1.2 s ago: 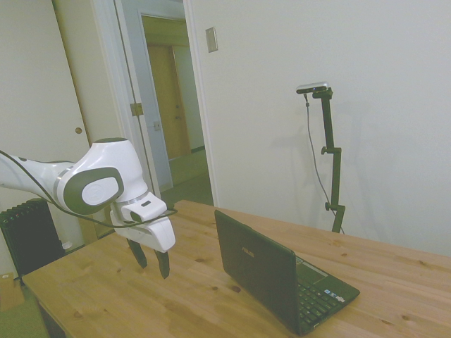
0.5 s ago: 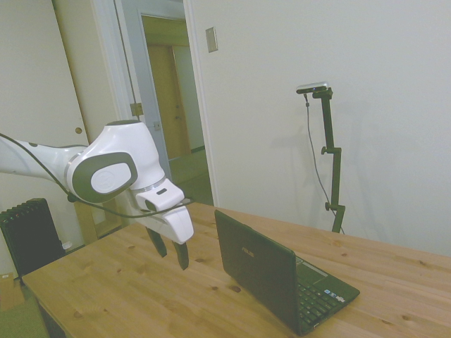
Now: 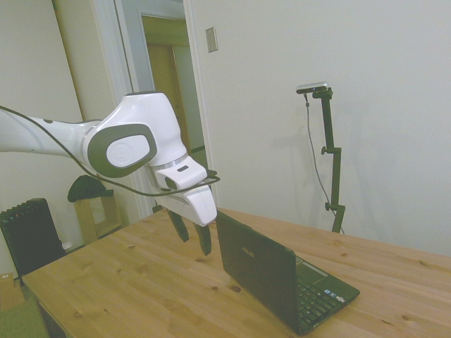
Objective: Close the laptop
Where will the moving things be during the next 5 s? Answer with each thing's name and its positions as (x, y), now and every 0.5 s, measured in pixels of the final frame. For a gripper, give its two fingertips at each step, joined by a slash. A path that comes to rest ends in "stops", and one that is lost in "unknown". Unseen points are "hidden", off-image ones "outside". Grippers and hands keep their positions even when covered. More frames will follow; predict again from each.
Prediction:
gripper: (206, 250)/(186, 238) (238, 249)/(216, 236) (246, 242)/(228, 231) (249, 235)/(238, 229) (255, 236)/(253, 235) (272, 247)/(272, 247) (291, 258)/(291, 258) (316, 274)/(316, 274) (305, 253)/(305, 253) (301, 233)/(301, 233) (313, 241)/(313, 241)

